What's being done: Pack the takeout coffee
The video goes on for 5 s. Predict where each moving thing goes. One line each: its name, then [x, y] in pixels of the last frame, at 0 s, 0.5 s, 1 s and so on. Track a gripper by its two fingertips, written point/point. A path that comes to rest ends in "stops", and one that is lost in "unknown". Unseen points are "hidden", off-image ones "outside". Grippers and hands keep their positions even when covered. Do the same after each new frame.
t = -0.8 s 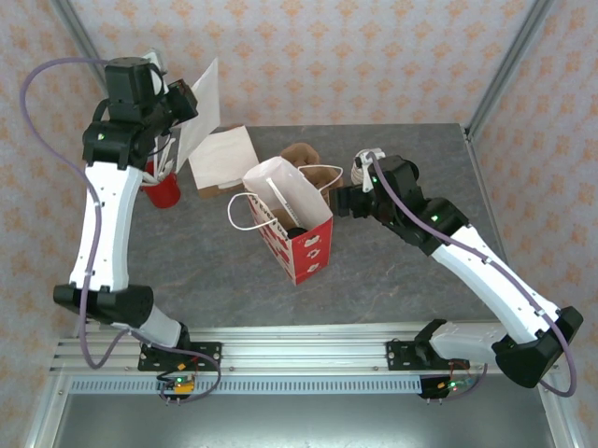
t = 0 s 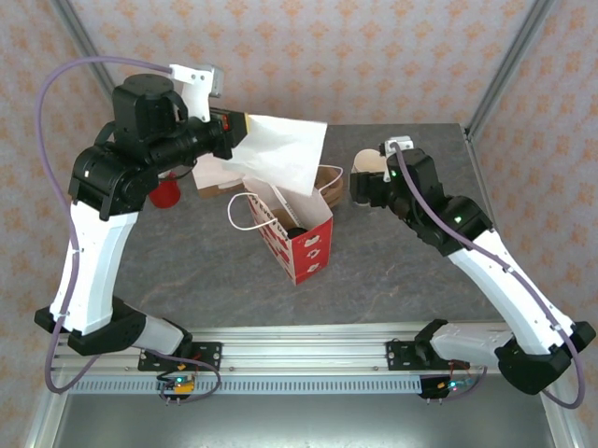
white paper napkin: [278, 152] [293, 170] [303, 185] [294, 189] [291, 188] [290, 191] [290, 195] [290, 197] stops
robot's left gripper: [246, 116]/[247, 117] [271, 140]/[272, 141] [293, 150]/[293, 151] [291, 160]/[291, 161] [273, 154]/[274, 154] [276, 165]/[276, 166] [259, 165]/[266, 169] [250, 159]/[266, 164] [184, 175]/[219, 172] [149, 216]/[184, 203] [167, 203]/[201, 196]
robot's right gripper: [359, 176]/[394, 172] [365, 179]/[401, 177] [373, 178]/[409, 176] [374, 179]/[411, 178] [374, 179]/[411, 178] [373, 179]/[409, 178] [370, 180]/[406, 178] [365, 180]/[401, 178] [390, 178]/[431, 182] [431, 205]/[466, 219] [422, 214]/[454, 226]

